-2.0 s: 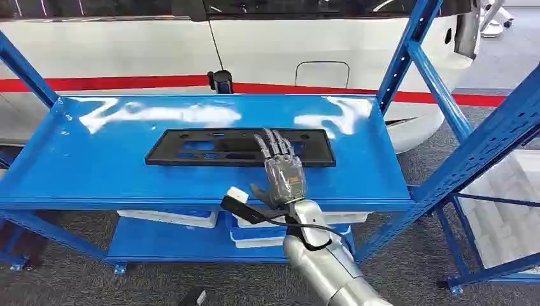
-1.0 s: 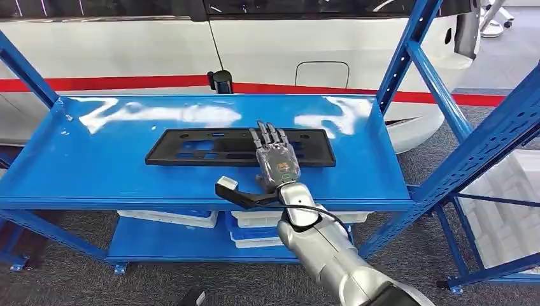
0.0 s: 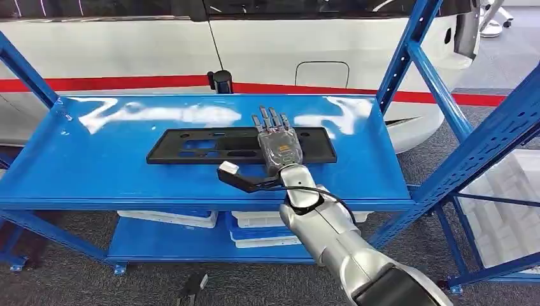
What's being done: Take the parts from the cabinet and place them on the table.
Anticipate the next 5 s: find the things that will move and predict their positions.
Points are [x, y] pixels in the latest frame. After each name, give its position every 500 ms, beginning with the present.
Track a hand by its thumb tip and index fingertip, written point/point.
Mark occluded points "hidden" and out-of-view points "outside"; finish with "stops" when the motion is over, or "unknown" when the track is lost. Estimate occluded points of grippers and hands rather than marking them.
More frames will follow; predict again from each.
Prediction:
black plastic license plate holder: [242, 145] [239, 145] [235, 144] [233, 144] [233, 144] [238, 135] [242, 121] [240, 92] [244, 75] [250, 74] [254, 78]
right robot hand: [266, 164]/[254, 116] [263, 161]/[252, 125] [260, 157]/[250, 133] [260, 157]/[250, 135] [260, 157]/[250, 135] [265, 150]/[257, 128] [268, 134]/[262, 117] [276, 108]/[271, 94] [286, 94]/[284, 80] [294, 88]/[293, 75] [301, 91]/[300, 78]

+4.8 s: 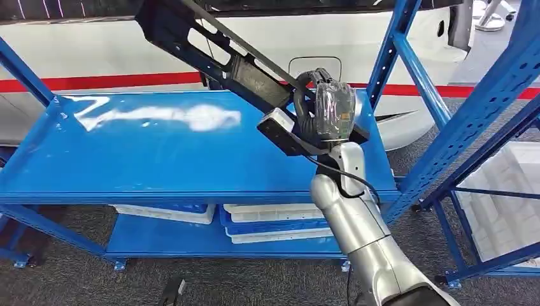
black plastic license plate holder: [254, 78] [255, 79] [256, 79] [273, 85] [292, 94] [305, 103] [315, 111] [313, 111] [319, 112] [337, 111] [356, 120]
right robot hand: [300, 90]/[300, 78] [302, 91]/[301, 79] [304, 92]/[303, 79] [321, 102]/[321, 90] [340, 114]/[343, 101] [353, 126]/[357, 113] [362, 137]/[367, 126] [359, 136]/[365, 126] [367, 136]/[372, 125] [384, 139]/[390, 128] [400, 150]/[406, 140]

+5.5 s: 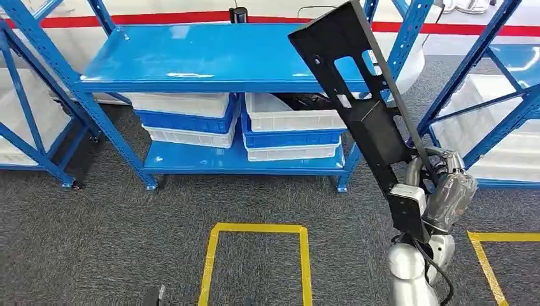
black plastic license plate holder: [375, 130] [382, 134] [385, 136] [387, 140] [390, 135] [392, 141] stops
right robot hand: [415, 161]/[422, 151] [422, 165]/[428, 156] [424, 167]/[431, 157] [429, 171]/[437, 161] [430, 167]/[438, 157] [435, 172]/[441, 162] [439, 172]/[445, 163] [437, 174]/[444, 165] [435, 176]/[443, 167] stops

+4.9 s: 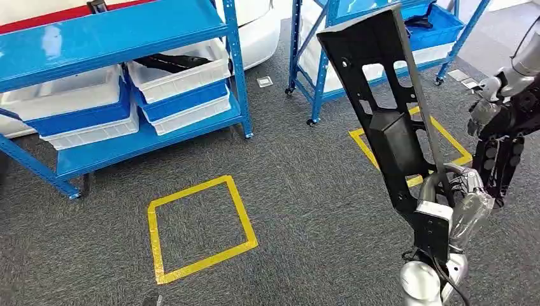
black plastic license plate holder: [397, 142] [394, 145] [391, 151] [389, 156] [385, 157] [382, 155] [381, 151] [381, 150] [379, 151] [380, 153] [381, 156]
right robot hand: [433, 177]/[440, 167] [431, 179]/[440, 169] [426, 184]/[435, 174] [423, 191]/[432, 181] [419, 193]/[427, 184] [415, 191]/[423, 183] [414, 188]/[421, 179] [413, 187]/[421, 178] [412, 186]/[419, 176] [412, 187]/[420, 178] [413, 190]/[420, 181]

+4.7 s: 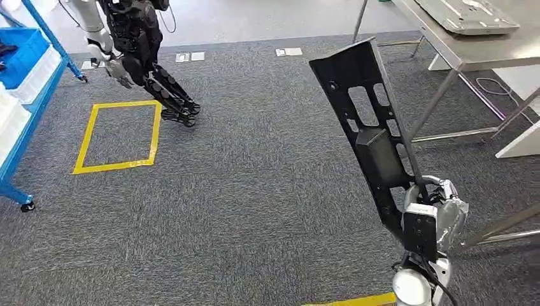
black plastic license plate holder: [381, 154] [380, 157] [384, 157] [385, 155] [391, 155] [393, 154] [391, 154] [390, 155] [390, 156] [387, 156] [386, 149]
right robot hand: [413, 188]/[421, 179] [412, 191]/[420, 182] [416, 192]/[424, 183] [418, 189]/[425, 180] [424, 190]/[432, 181] [426, 190]/[433, 181] [424, 190]/[431, 180] [424, 190]/[432, 181] [424, 191]/[432, 182] [422, 188]/[429, 179] [423, 180]/[430, 170]

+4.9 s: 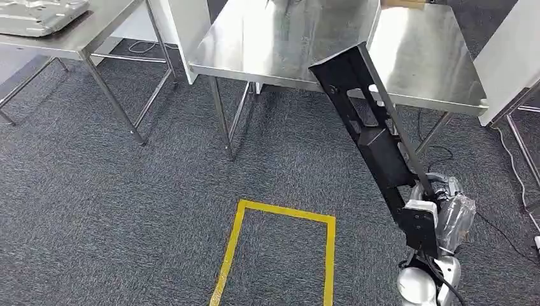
black plastic license plate holder: [384, 155] [397, 126] [382, 119] [379, 127] [369, 146] [361, 156] [357, 156] [368, 136] [391, 131] [414, 126] [423, 131]
right robot hand: [419, 186]/[426, 177] [437, 156]/[444, 145] [424, 145]/[429, 134] [421, 144]/[425, 133] [413, 143]/[417, 132] [407, 136]/[411, 125] [402, 129]/[407, 119] [410, 114]/[414, 103] [429, 113]/[435, 101] [448, 112]/[455, 100] [453, 120]/[460, 108]

